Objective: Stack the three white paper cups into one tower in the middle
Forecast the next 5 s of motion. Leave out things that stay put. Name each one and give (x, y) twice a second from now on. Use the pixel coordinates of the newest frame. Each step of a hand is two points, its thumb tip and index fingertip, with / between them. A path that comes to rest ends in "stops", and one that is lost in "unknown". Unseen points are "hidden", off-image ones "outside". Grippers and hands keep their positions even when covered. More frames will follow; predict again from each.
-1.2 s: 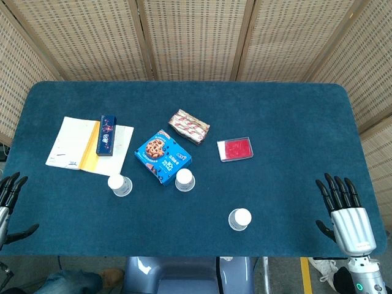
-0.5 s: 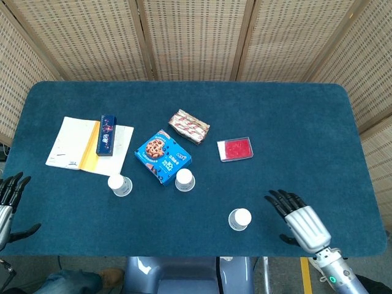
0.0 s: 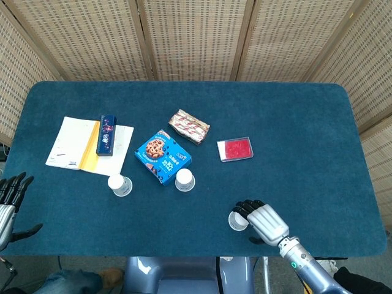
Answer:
white paper cup: (239, 219) (241, 221) (224, 203) (201, 180) (189, 174) (184, 177) stops
left robot hand: (42, 224)/(33, 177) (43, 224)/(34, 178) (44, 221)/(35, 174) (44, 217)/(34, 170) (43, 215)/(33, 169) (43, 215)/(33, 169) (43, 216)/(34, 169) (48, 216)/(41, 169) (70, 211)/(73, 168) (100, 201)/(114, 166) (111, 194)/(122, 169)
right robot hand: (249, 238)/(233, 209) (247, 228)/(236, 211) (231, 210)/(220, 192) (208, 189)/(195, 169) (197, 184)/(182, 161) (196, 188)/(177, 157) (200, 193)/(179, 154) (251, 202)/(235, 166) (296, 214)/(288, 176) (305, 222)/(300, 182) (305, 223)/(301, 182)

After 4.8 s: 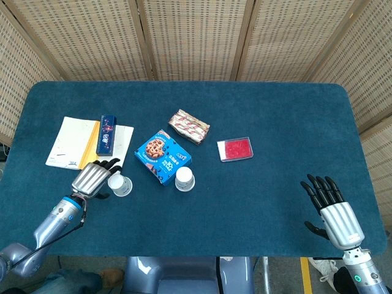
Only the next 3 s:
white paper cup: (120, 185) (122, 183) (140, 174) (167, 167) (181, 171) (182, 176) (184, 177)
left robot hand: (109, 195)/(121, 168) (114, 192)/(123, 171) (131, 183)/(140, 162) (157, 176)/(169, 154) (172, 178)/(184, 157) (166, 181)/(182, 153) (151, 176)/(165, 132)
right robot hand: (305, 222)/(301, 182) (305, 223)/(301, 182) (307, 220)/(304, 179) (310, 216)/(310, 175) (314, 214)/(315, 173) stops

